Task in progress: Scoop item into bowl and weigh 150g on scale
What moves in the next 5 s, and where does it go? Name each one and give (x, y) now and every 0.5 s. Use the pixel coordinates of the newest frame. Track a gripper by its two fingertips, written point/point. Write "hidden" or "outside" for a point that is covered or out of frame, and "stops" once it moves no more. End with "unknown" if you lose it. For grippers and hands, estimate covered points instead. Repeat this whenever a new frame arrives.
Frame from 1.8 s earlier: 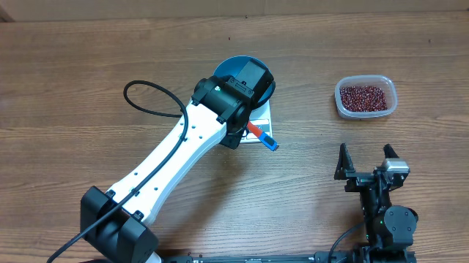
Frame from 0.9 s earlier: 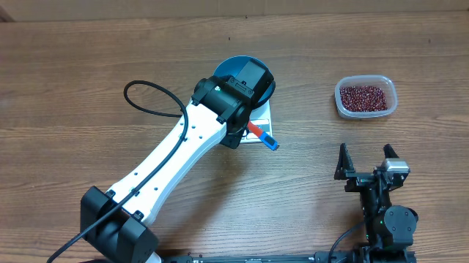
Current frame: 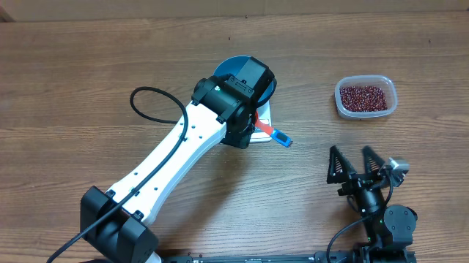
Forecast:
red scoop with blue handle: (265, 126) (263, 124) (262, 123) (263, 122) (265, 122) (273, 123) (277, 122) (280, 119) stops
robot's left gripper: (242, 129)/(242, 129) (242, 128)/(242, 128) (242, 128)/(242, 128) (243, 127)/(243, 127) (247, 128)/(247, 128) (255, 133)/(256, 133) (258, 133)/(258, 132) (262, 125)/(262, 125) (262, 124)/(262, 124) (262, 124)/(262, 123) (260, 128)/(261, 125)
robot's right gripper: (333, 148)/(363, 148) (325, 153)/(336, 153) (320, 140)/(328, 142) (293, 129)/(296, 136) (290, 128)/(291, 136) (280, 129)/(283, 137) (281, 127)/(284, 134) (284, 121)/(287, 128) (282, 118)/(285, 122) (283, 119)/(284, 121) (283, 122)/(283, 122)

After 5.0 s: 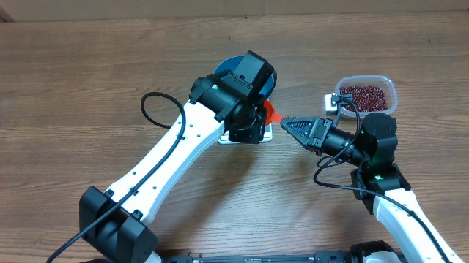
red scoop with blue handle: (281, 119) (281, 125) (283, 130) (292, 133) (302, 136) (313, 135) (320, 132) stops
robot's left gripper: (260, 128)/(261, 125) (256, 148)/(264, 109) (246, 145)/(275, 118) (234, 133)/(271, 122) (233, 130)/(269, 124) (238, 127)/(263, 129) (249, 133)/(249, 133) (256, 135)/(257, 135) (252, 123)/(252, 123) (250, 133)/(250, 133) (251, 134)/(251, 134)
robot's right gripper: (283, 122)/(283, 122) (283, 127)/(283, 127) (285, 133)/(285, 133) (291, 142)/(291, 142) (301, 138)/(301, 138) (313, 137)/(313, 137) (319, 136)/(319, 136) stops

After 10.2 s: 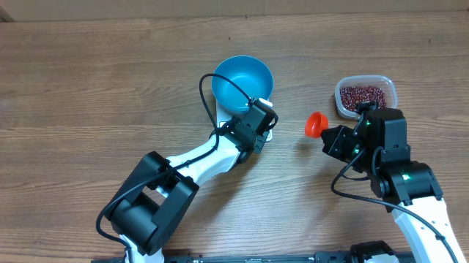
robot's left gripper: (250, 128)/(250, 128) (248, 129)/(248, 129) (247, 128)/(247, 129) (240, 137)/(240, 137) (215, 126)/(249, 140) (205, 121)/(243, 136) (201, 123)/(240, 138) (203, 124)/(240, 139) (201, 125)/(239, 140) (193, 127)/(230, 139) (194, 126)/(231, 139)

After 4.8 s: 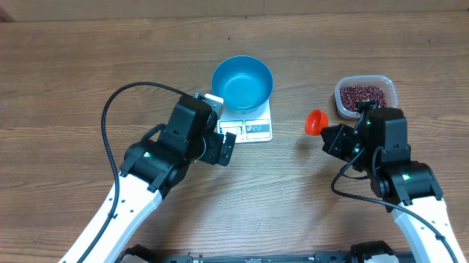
red scoop with blue handle: (325, 128) (325, 128) (325, 127) (325, 129) (325, 129) (325, 130) (326, 130) hidden hidden hidden (394, 83)
robot's right gripper: (324, 133)/(324, 133) (324, 133)/(324, 133) (324, 132)/(324, 132) (324, 134)/(324, 134) (324, 134)/(324, 134) (324, 134)/(324, 134) (324, 134)/(324, 134) (339, 116)/(339, 116) (393, 88)/(393, 88) (390, 90)/(390, 90) (387, 88)/(387, 88)

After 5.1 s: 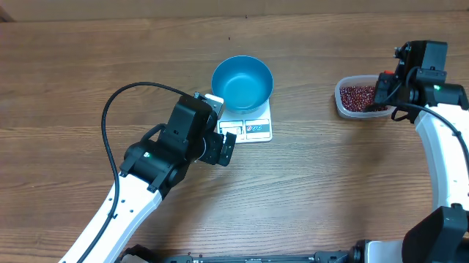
red scoop with blue handle: (394, 83) hidden hidden (387, 93) (385, 93) (382, 94) (382, 94) (381, 94) (380, 94) hidden (380, 99)
robot's right gripper: (387, 89)/(387, 89) (379, 102)/(379, 102) (383, 103)/(383, 103) (379, 109)/(379, 109) (375, 110)/(375, 110) (370, 115)/(370, 115) (369, 115)/(369, 115) (367, 114)/(370, 115) (368, 111)/(371, 112) (374, 101)/(378, 101) (376, 91)/(381, 92)

